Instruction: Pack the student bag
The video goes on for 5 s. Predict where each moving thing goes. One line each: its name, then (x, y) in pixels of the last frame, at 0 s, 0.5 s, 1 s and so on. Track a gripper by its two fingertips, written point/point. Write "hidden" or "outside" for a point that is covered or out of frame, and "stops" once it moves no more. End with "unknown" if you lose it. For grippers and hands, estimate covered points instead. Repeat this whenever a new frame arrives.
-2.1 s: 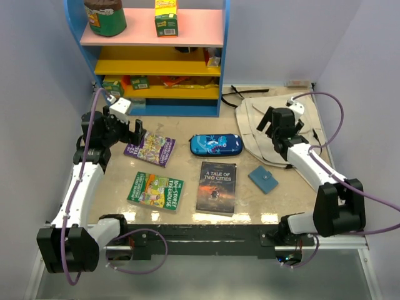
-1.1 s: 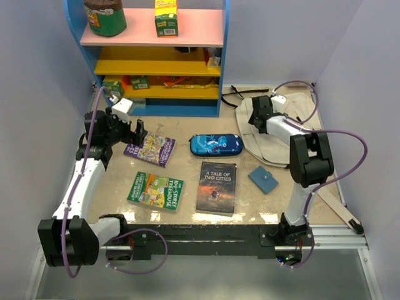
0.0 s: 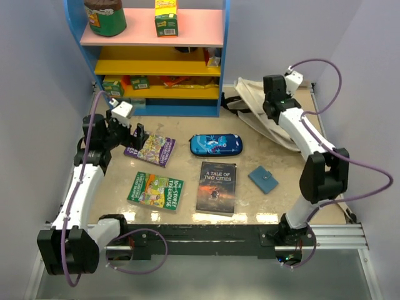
beige canvas backpack: (276, 116) (254, 108) (223, 120) (192, 133) (182, 149) (183, 164) (183, 164) (183, 164) (183, 165) (182, 166) (181, 168)
robot's left gripper: (129, 126)/(148, 135) (124, 119)/(145, 128) (102, 107)/(127, 107) (87, 101)/(114, 96) (102, 105)/(127, 106) (129, 114)/(149, 120) (164, 122)/(178, 136) (176, 129)/(181, 148) (183, 131)/(184, 148) (184, 138)/(184, 149) (186, 131)/(185, 143)
robot's right gripper: (276, 104)/(276, 104) (263, 100)/(263, 100) (225, 113)/(225, 113) (176, 117)/(176, 117) (172, 167)/(179, 165) (179, 140)/(198, 139) (192, 135)/(208, 137) (188, 132)/(202, 134) (196, 136)/(197, 136) stops

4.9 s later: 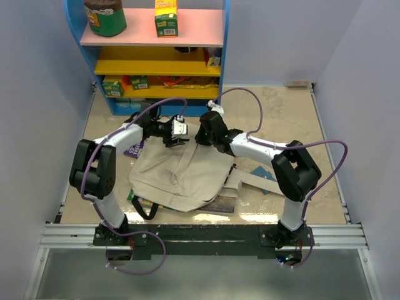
robot's left gripper: (185, 130)/(185, 143) (186, 137)/(185, 145) (184, 144)/(184, 144) (176, 155)/(176, 155) (165, 170)/(165, 170) (169, 168)/(169, 169) (168, 166)/(168, 166) (164, 160)/(164, 160) (164, 175)/(164, 180) (167, 153)/(169, 156) (184, 150)/(190, 165)
robot's right gripper: (196, 138)/(196, 138) (195, 138)/(195, 138) (196, 138)/(196, 138) (197, 135)/(197, 135) (195, 132)/(199, 132) (179, 145)/(195, 145) (181, 148)/(198, 148) (175, 151)/(190, 152) (182, 158)/(193, 159) (194, 161)/(195, 161) (196, 163)/(196, 163)

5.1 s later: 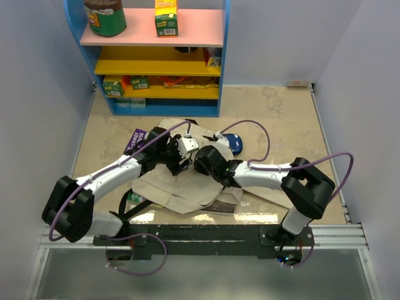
small teal wallet: hidden hidden hidden hidden (263, 178) (263, 178) (265, 178) (261, 171) (218, 153) (186, 148) (184, 152)
robot's left gripper: (181, 152)/(188, 167) (182, 150)/(189, 165) (179, 150)/(184, 162) (179, 154)/(179, 154) (172, 150)/(172, 150) (172, 150)/(172, 150) (172, 150)/(172, 151) (172, 150)/(172, 150) (171, 147)/(171, 147) stops
robot's right gripper: (196, 163)/(196, 163) (196, 164)/(196, 164) (196, 164)/(196, 164) (197, 164)/(198, 164) (237, 144)/(253, 157) (253, 166)/(270, 179) (256, 171)/(262, 175) (258, 166)/(258, 166) (224, 144)/(224, 144) (190, 140)/(190, 140) (193, 152)/(193, 152)

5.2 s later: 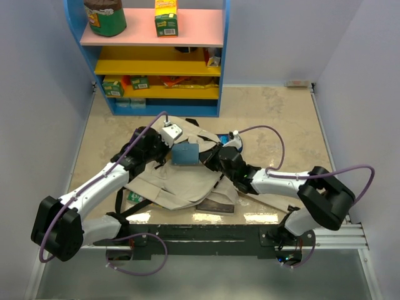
small teal wallet: (185, 154) (184, 159) (183, 163) (180, 166) (179, 167) (180, 167) (181, 166) (178, 164) (174, 162) (177, 164) (183, 168)
robot's left gripper: (169, 149)/(169, 149) (169, 150)/(169, 150) (169, 150)/(169, 150) (171, 157)/(171, 157) (168, 156)/(168, 156) (168, 156)/(168, 156) (168, 156)/(168, 156) (168, 156)/(168, 156) (166, 155)/(166, 155) (165, 156)/(165, 156) (168, 161)/(169, 161)
robot's right gripper: (197, 155)/(197, 155) (197, 163)/(197, 163) (195, 169)/(195, 169) (189, 161)/(189, 162) (189, 156)/(197, 165) (202, 150)/(213, 159) (184, 163)/(197, 166) (186, 166)/(186, 166) (184, 160)/(184, 160) (178, 150)/(178, 150) (175, 134)/(190, 139)

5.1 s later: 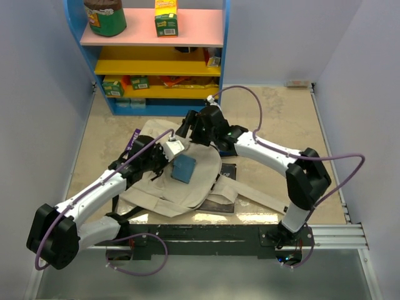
beige canvas backpack: (172, 169) (172, 169) (171, 169) (170, 168) (169, 166) (170, 165) (173, 168) (176, 172) (179, 175) stops
small teal wallet: (184, 169) (184, 169) (181, 167) (175, 164) (169, 159) (165, 156) hidden hidden hidden hidden hidden
robot's right gripper: (177, 133)/(192, 139) (184, 171)/(198, 176) (175, 163)/(186, 170) (179, 161)/(180, 162) (171, 154)/(172, 155) (171, 149)/(172, 149) (164, 145)/(164, 146) (158, 156)/(160, 157) (174, 140)/(185, 142) (184, 159)/(184, 159) (172, 158)/(172, 158)

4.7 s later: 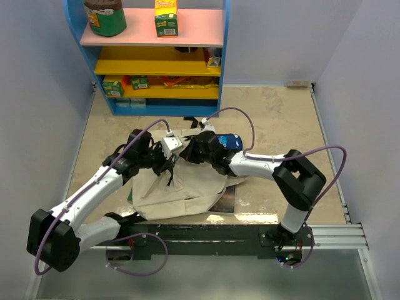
robot's left gripper: (174, 165)/(174, 165) (172, 165)/(172, 165) (173, 165)/(173, 165) (170, 147)/(176, 159) (169, 176)/(170, 187) (174, 178)/(175, 191) (175, 177)/(176, 187) (169, 184)/(169, 184) (174, 179)/(174, 179) stops
robot's right gripper: (181, 155)/(181, 155) (167, 160)/(167, 160) (180, 147)/(187, 149) (177, 182)/(185, 181) (177, 184)/(188, 180) (179, 183)/(190, 180) (191, 188)/(201, 186) (193, 184)/(203, 183) (188, 186)/(199, 183) (177, 188)/(193, 184) (174, 188)/(189, 183)

